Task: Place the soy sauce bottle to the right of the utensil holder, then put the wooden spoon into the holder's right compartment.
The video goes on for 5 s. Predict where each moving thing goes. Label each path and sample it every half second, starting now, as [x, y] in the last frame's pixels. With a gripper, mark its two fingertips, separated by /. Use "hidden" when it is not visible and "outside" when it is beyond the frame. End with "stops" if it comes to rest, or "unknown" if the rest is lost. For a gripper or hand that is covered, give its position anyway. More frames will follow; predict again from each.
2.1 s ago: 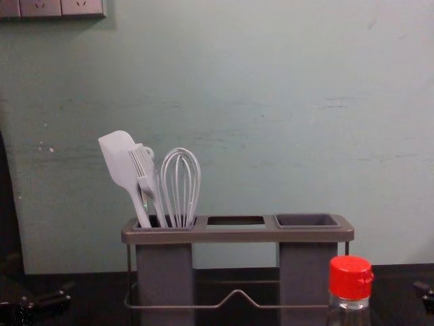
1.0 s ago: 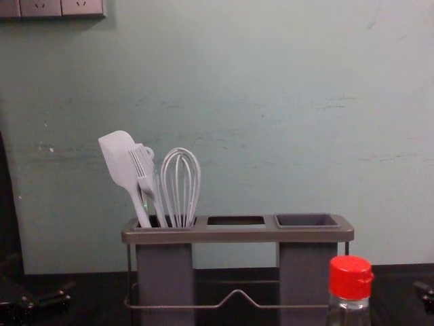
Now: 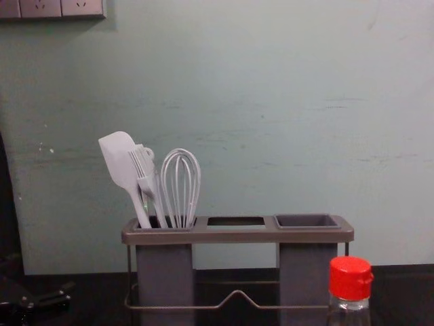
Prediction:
soy sauce bottle with red cap: [349, 299] [349, 299] [349, 299] [349, 299] [350, 298] [352, 295] [353, 293] hidden hidden [416, 272] [403, 274]
robot's right gripper: outside outside [383, 316]/[412, 271] [333, 302]/[370, 260] [321, 299]/[360, 257] [328, 289]/[353, 262] [337, 281]/[352, 265] [385, 240]/[398, 224] outside outside [397, 220]/[410, 210]

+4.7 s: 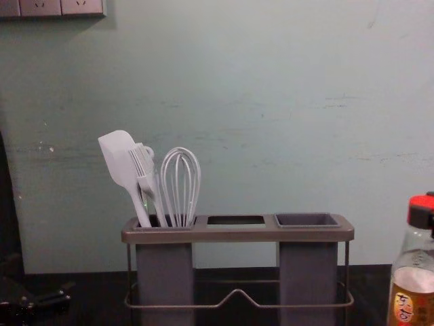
soy sauce bottle with red cap: [416, 272] [395, 275] [392, 276] [390, 277] stops
robot's right gripper: [416, 214]/[429, 203] [390, 222]/[404, 213] [383, 227]/[397, 218] [381, 231]/[398, 221] [373, 236]/[407, 216] [372, 236]/[409, 214] [394, 187]/[433, 160] [354, 223]/[386, 183] outside outside outside

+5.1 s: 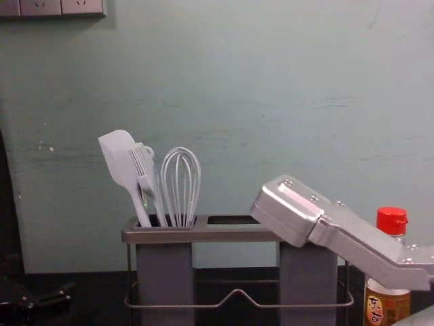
wooden spoon: hidden hidden hidden hidden hidden hidden hidden hidden [317, 183] [308, 112] [288, 106]
robot's right gripper: outside outside outside outside outside outside outside [226, 319]/[258, 272] [250, 131]/[281, 103] [261, 50]/[300, 30] [244, 60]/[285, 40]

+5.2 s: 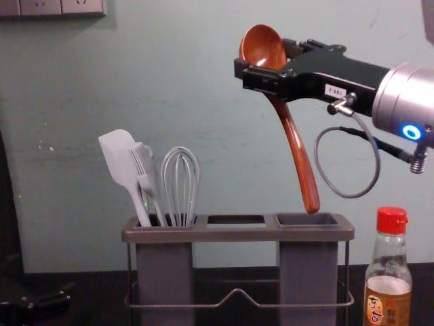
wooden spoon: [280, 107] [280, 120] [279, 132] [281, 145] [286, 159] [291, 173] [299, 191] [303, 210] [301, 218] [292, 219] [286, 219]
robot's right gripper: [240, 67]/[280, 48] [242, 78]/[283, 58] [240, 90]/[280, 68] [240, 108]/[279, 84] [255, 118]/[293, 95] [262, 135]/[299, 113] [275, 154]/[310, 134] [282, 177]/[317, 158] [280, 184]/[316, 165] [278, 186]/[320, 164] [278, 180]/[320, 157]

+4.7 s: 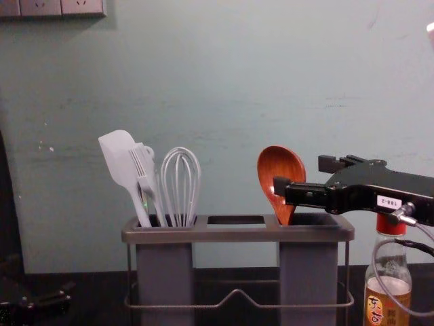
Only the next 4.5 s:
robot's right gripper: [278, 186]/[320, 164] [284, 162]/[327, 138] [333, 114]/[382, 92] [427, 127]/outside outside outside outside outside stops

